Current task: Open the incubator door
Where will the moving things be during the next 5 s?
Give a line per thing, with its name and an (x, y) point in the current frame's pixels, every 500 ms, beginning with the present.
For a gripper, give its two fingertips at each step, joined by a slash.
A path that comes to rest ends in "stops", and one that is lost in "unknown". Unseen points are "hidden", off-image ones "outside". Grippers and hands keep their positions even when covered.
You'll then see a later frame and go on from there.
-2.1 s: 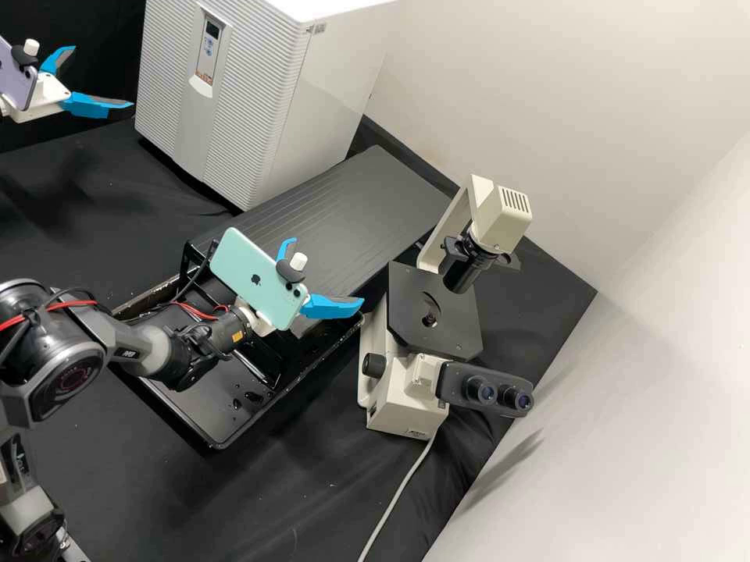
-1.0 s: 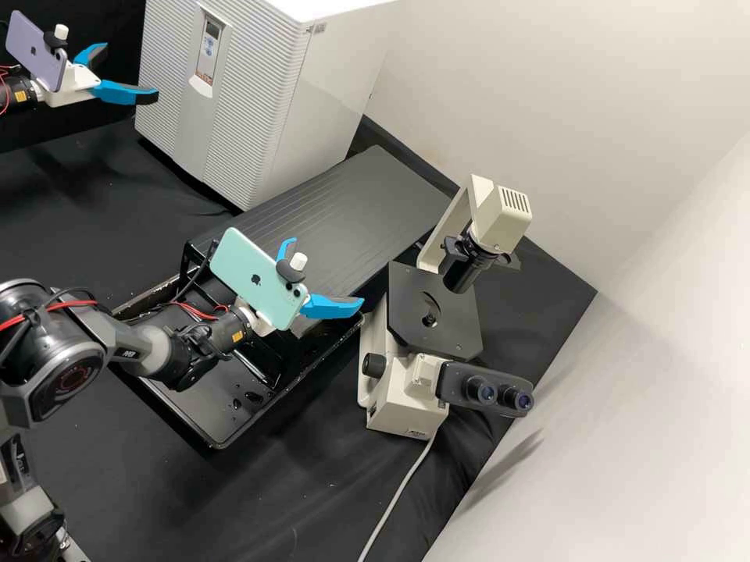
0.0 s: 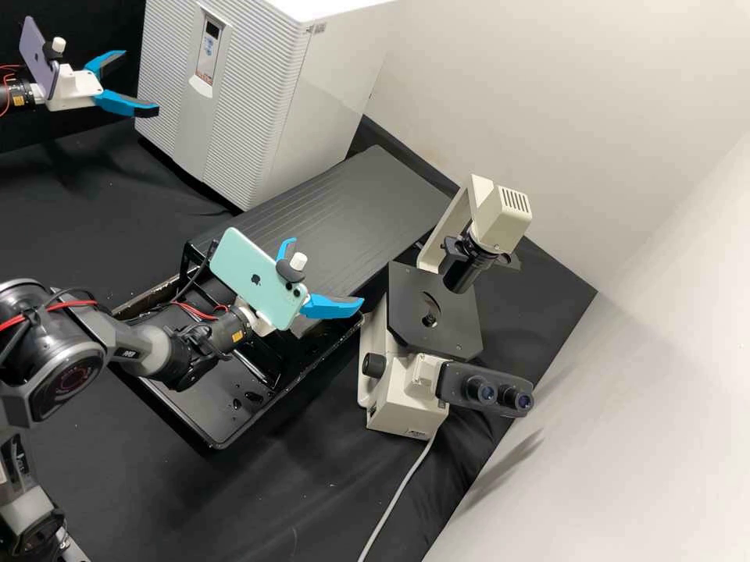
left gripper: (127, 52)/(159, 110) (98, 59)/(135, 109) (89, 47)/(129, 98) (97, 0)/(138, 57) (120, 13)/(156, 73) (142, 42)/(174, 101) (144, 49)/(176, 103) (143, 44)/(176, 95) (148, 46)/(181, 97) (147, 54)/(180, 104) (144, 64)/(179, 113)

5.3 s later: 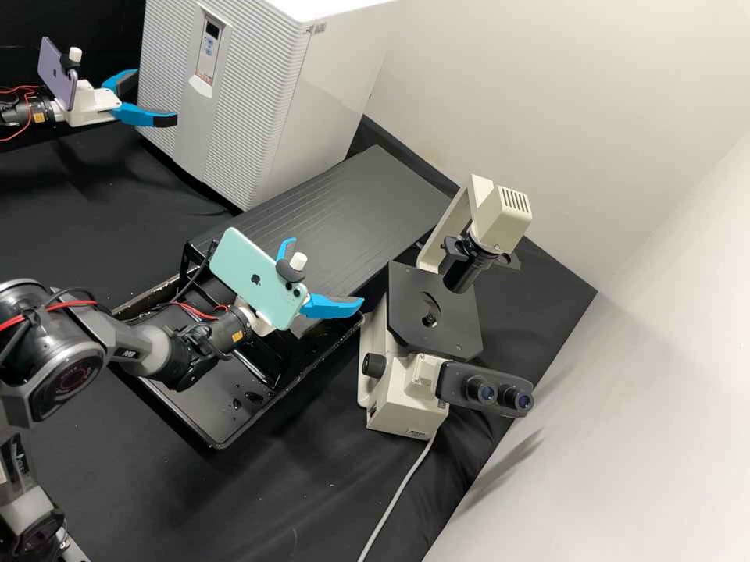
left gripper: (143, 69)/(178, 118) (127, 65)/(161, 118) (111, 61)/(144, 117) (111, 41)/(144, 102) (141, 43)/(168, 107) (145, 57)/(173, 116) (146, 58)/(176, 115) (145, 60)/(175, 117) (144, 64)/(174, 119) (143, 64)/(173, 111) (143, 64)/(170, 105)

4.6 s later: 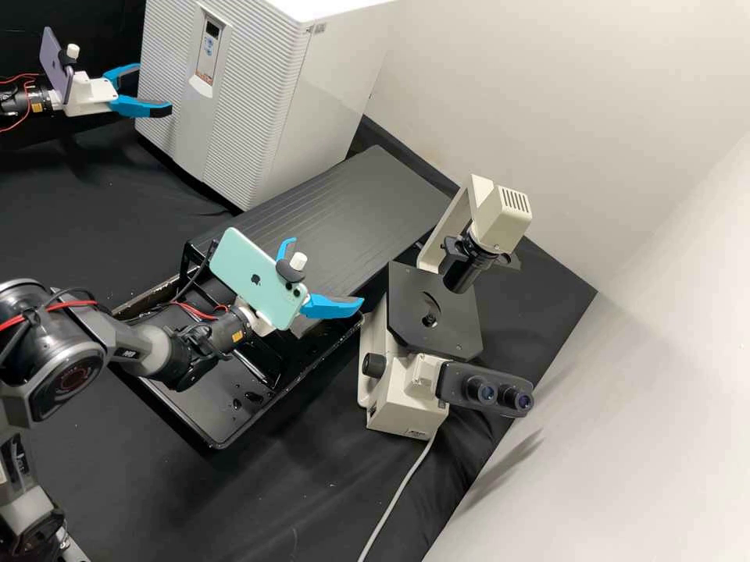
white ribbed incubator door: (212, 87) (212, 87) (212, 87) (210, 88) (209, 89) (205, 90) (202, 91) (199, 93) (195, 96) stops
left gripper: (143, 64)/(172, 109) (143, 64)/(170, 104) (142, 64)/(169, 102) (136, 68)/(156, 101) (132, 69)/(152, 100) (123, 74)/(141, 102) (114, 78)/(130, 105) (105, 82)/(120, 107) (94, 94)/(102, 115) (82, 116)/(86, 134) (83, 117)/(86, 133)

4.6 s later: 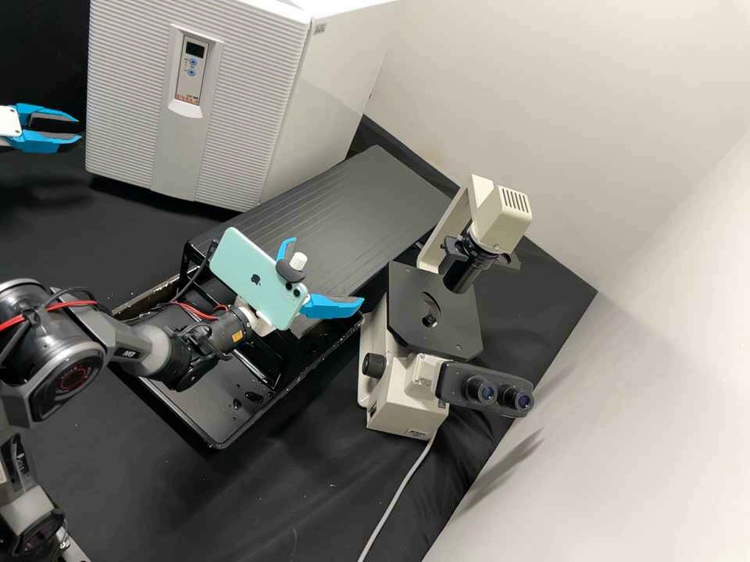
left gripper: (80, 121)/(83, 138) (84, 116)/(87, 132) (89, 111)/(91, 126) (93, 107)/(94, 121) (91, 107)/(93, 121) (86, 116)/(88, 131) (86, 158)/(86, 176) (65, 150)/(67, 167) (21, 114)/(27, 130) (16, 82)/(25, 97) (56, 54)/(66, 68)

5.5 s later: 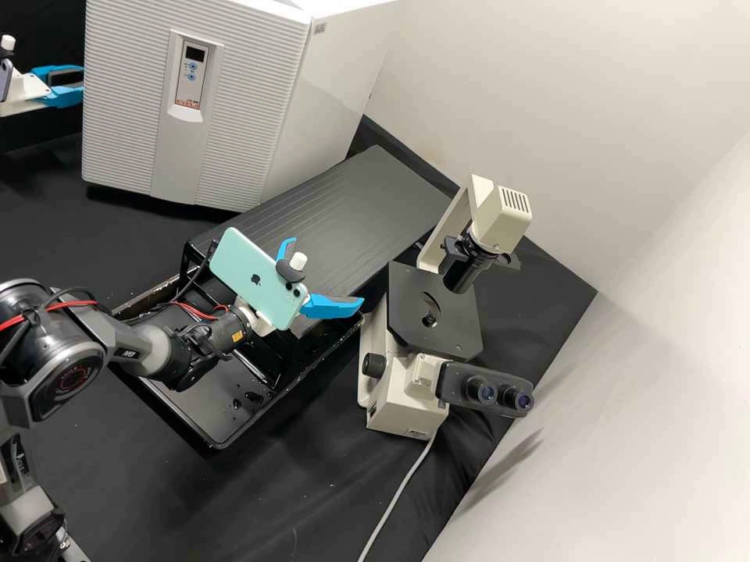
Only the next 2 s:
white ribbed incubator door: (192, 101) (192, 101) (191, 102) (190, 116) (200, 132)
left gripper: (89, 68)/(97, 90) (94, 78)/(103, 103) (97, 95)/(109, 126) (108, 121)/(117, 164) (118, 121)/(125, 179)

